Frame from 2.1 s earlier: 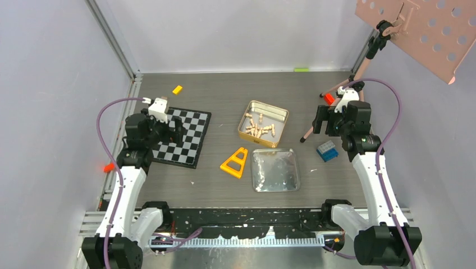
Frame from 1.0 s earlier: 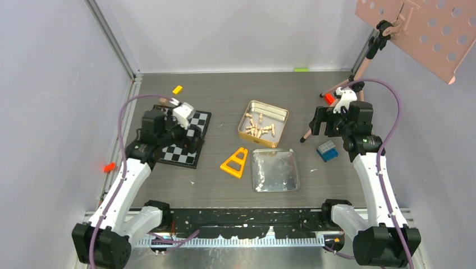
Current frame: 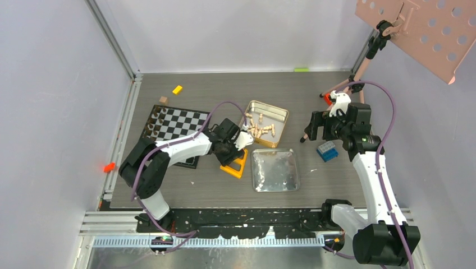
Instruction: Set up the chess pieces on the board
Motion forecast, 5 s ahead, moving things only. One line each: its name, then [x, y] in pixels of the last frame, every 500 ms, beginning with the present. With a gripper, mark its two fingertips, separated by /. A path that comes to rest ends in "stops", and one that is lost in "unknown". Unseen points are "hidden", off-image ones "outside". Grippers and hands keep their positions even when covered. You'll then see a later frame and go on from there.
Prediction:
orange triangular frame: [234, 163] [214, 144] [233, 106] [235, 104] [235, 103] hidden hidden hidden [235, 103] stops
silver tin lid: [275, 170] [275, 170] [275, 170] [275, 170] [279, 171] [294, 175] [312, 178] [317, 179] stops
yellow tin of chess pieces: [263, 124] [263, 124] [263, 124] [263, 124] [263, 124] [263, 124] [263, 124] [261, 131] [259, 142] [261, 148] [262, 151]
light wooden chess piece: [251, 122] [251, 122] [251, 122] [251, 122] [251, 122] [251, 122] [251, 122] [250, 128] [248, 138] [249, 144] [249, 148]
light wooden chess piece: [256, 132] [256, 132] [256, 132] [256, 132] [256, 132] [256, 132] [256, 132] [253, 138] [251, 148] [253, 156] [254, 159]
light wooden chess piece: [256, 126] [256, 126] [256, 126] [256, 126] [256, 126] [256, 126] [256, 126] [254, 133] [252, 143] [253, 150] [254, 153]
robot's left gripper: [224, 154]/[229, 163] [207, 142]/[208, 143] [223, 101]/[229, 105] [217, 113]/[233, 122] [218, 119]/[233, 129] [216, 120]/[231, 131] [230, 117]/[243, 124] [241, 125]/[244, 126] [235, 145]/[236, 145] [234, 156]/[246, 161] [211, 126]/[227, 132]
robot's right gripper: [306, 130]/[327, 127] [306, 131]/[326, 128] [305, 132]/[325, 129] [293, 159]/[308, 149] [297, 167]/[302, 162] [320, 165]/[321, 165] [338, 172]/[339, 172] [332, 160]/[345, 157] [323, 152]/[335, 150] [317, 150]/[328, 148] [291, 141]/[302, 135]

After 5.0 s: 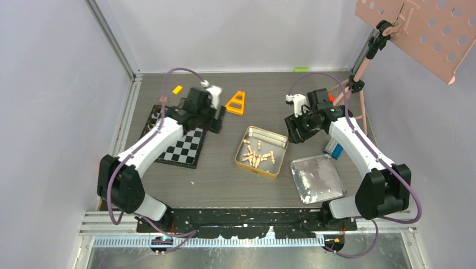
chessboard with dark pieces: [173, 136] [173, 136] [173, 136] [173, 136] [173, 136] [177, 142] [184, 148] [193, 153] stops
robot's left gripper: [204, 121]/[220, 127] [127, 121]/[147, 116] [137, 119]/[152, 108] [140, 102]/[149, 88] [154, 104]/[161, 90] [159, 112]/[165, 99] [170, 115]/[178, 103] [194, 115]/[203, 105] [195, 110]/[207, 102] [139, 116]/[156, 113] [146, 154]/[163, 167]
robot's right gripper: [289, 141]/[299, 135] [258, 150]/[265, 141] [251, 148]/[257, 138] [249, 148]/[256, 139] [249, 149]/[256, 140] [251, 148]/[257, 139] [254, 146]/[261, 137] [260, 146]/[268, 138] [263, 146]/[270, 137] [251, 141]/[258, 131] [229, 148]/[236, 138]

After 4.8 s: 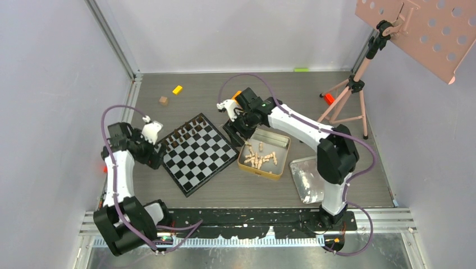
silver tin lid: [317, 179] [317, 179] [317, 179] [317, 179] [320, 180] [325, 183] [333, 185] stops
yellow tin of chess pieces: [264, 153] [264, 153] [264, 153] [264, 153] [267, 155] [274, 159] [281, 164] stops
chessboard with dark pieces: [195, 155] [195, 155] [195, 155] [195, 154] [198, 153] [204, 154] [212, 154] stops
light wooden chess piece: [251, 150] [251, 150] [251, 150] [251, 150] [255, 151] [262, 154] [269, 158] stops
light wooden chess piece: [256, 161] [256, 161] [256, 161] [256, 161] [259, 163] [265, 166] [273, 170] stops
light wooden chess piece: [257, 155] [257, 155] [257, 155] [257, 155] [260, 157] [267, 160] [274, 164] stops
robot's left gripper: [144, 151]/[163, 161] [154, 157]/[167, 174] [164, 159]/[170, 179] [171, 158]/[173, 180] [176, 157]/[177, 179] [180, 155]/[180, 177] [179, 150]/[182, 171] [178, 143]/[184, 163] [172, 138]/[183, 156] [152, 137]/[168, 143] [165, 148]/[175, 147]
robot's right gripper: [234, 146]/[241, 136] [223, 153]/[230, 143] [222, 152]/[230, 143] [225, 152]/[233, 144] [228, 152]/[236, 145] [238, 162]/[246, 155] [243, 169]/[251, 161] [242, 185]/[248, 174] [241, 183]/[247, 171] [247, 153]/[255, 141] [262, 152]/[271, 141]

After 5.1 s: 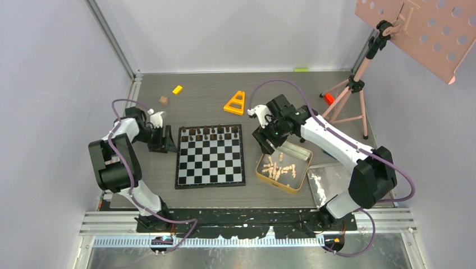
chessboard with dark pieces: [210, 156] [216, 156] [222, 156] stops
light wooden chess piece: [270, 160] [271, 159] [272, 159] [272, 159] [272, 159] [272, 156] [272, 150] [272, 146] hidden [251, 177] hidden
robot's left gripper: [168, 151]/[177, 150] [180, 154]/[188, 154] [190, 153]/[198, 154] [189, 148]/[198, 150] [177, 132]/[190, 138] [177, 131]/[191, 138] [177, 132]/[191, 138] [176, 133]/[191, 139] [173, 133]/[188, 140] stops
robot's right gripper: [264, 152]/[273, 141] [276, 149]/[287, 139] [286, 152]/[297, 143] [295, 155]/[307, 147] [285, 157]/[293, 151] [280, 161]/[285, 158] [281, 156]/[283, 154] [268, 150]/[270, 148] [253, 173]/[254, 170] [251, 179]/[252, 176] [253, 179]/[253, 177]

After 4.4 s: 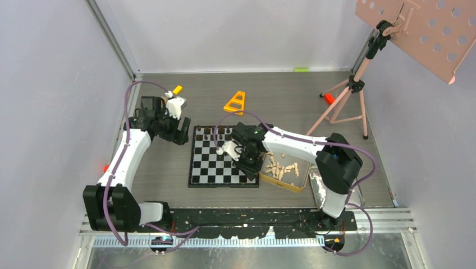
light wooden chess piece: [277, 171] [277, 171] [277, 171] [277, 171] [277, 171] [277, 171] [279, 162] [264, 153] [253, 119] [255, 100] [255, 95]
light wooden chess piece: [278, 165] [278, 165] [278, 165] [278, 165] [278, 165] [278, 165] [277, 157] [263, 148] [256, 114] [261, 95] [261, 92]
robot's left gripper: [172, 133]/[188, 139] [172, 132]/[188, 139] [172, 132]/[188, 139] [172, 132]/[188, 139] [172, 132]/[188, 139] [172, 132]/[188, 139] [172, 132]/[188, 139] [178, 130]/[193, 138] [223, 115]/[231, 121] [243, 101]/[249, 103] [249, 100]/[253, 99]
robot's right gripper: [251, 179]/[252, 176] [253, 179]/[253, 177] [252, 181]/[256, 171] [270, 150]/[277, 143] [276, 162]/[283, 157] [275, 165]/[279, 163] [276, 153]/[277, 153] [263, 142]/[263, 141] [260, 108]/[260, 108] [265, 92]/[265, 92] [266, 90]/[266, 90]

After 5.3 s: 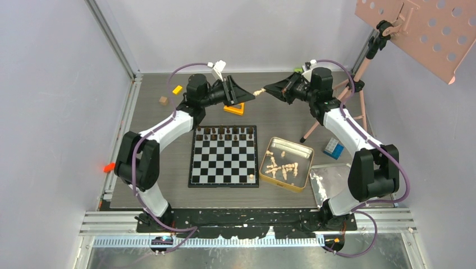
light wooden chess piece: [257, 94] [257, 93] [245, 106] [209, 143] [198, 162] hidden hidden [195, 172] stops
light wooden chess piece: [262, 91] [263, 91] [269, 94] [274, 114] [277, 122] [276, 123] [275, 122] [275, 122] [273, 124] [267, 130] hidden
robot's left gripper: [251, 97]/[255, 96] [254, 96]/[255, 96] [248, 103]/[249, 104] [205, 143]/[206, 145] [193, 164]/[194, 165] [195, 166]/[196, 167] [195, 169]/[196, 170] [193, 169]/[195, 171] [193, 168]/[197, 174] [192, 149]/[201, 161] [177, 132]/[191, 140]
robot's right gripper: [266, 89]/[266, 89] [266, 89]/[266, 89] [272, 90]/[272, 90] [279, 109]/[279, 109] [281, 118]/[281, 118] [281, 119]/[281, 119] [281, 119]/[281, 119] [281, 119]/[281, 119] [281, 119]/[281, 119] [274, 125]/[275, 125] [246, 152]/[246, 152]

